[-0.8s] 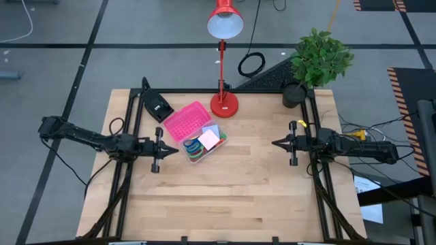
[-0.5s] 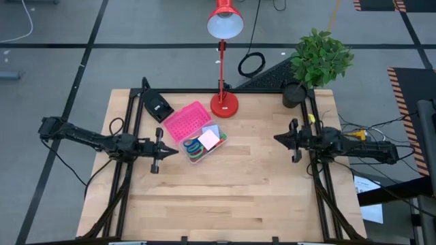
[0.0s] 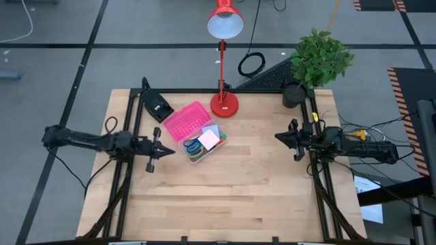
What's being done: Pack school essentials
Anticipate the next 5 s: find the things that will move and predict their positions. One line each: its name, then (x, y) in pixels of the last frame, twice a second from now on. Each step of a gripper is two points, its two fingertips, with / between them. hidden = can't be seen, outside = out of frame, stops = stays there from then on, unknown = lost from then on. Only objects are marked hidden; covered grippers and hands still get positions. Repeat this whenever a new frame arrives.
robot's right gripper: (274, 137)/(274, 137) (274, 137)/(274, 137) (274, 137)/(274, 137) (274, 137)/(274, 137) (275, 153)/(275, 153) (275, 154)/(275, 154) (274, 150)/(274, 150) (274, 150)/(274, 150) (274, 150)/(274, 150) (274, 150)/(274, 150) (273, 145)/(273, 145)

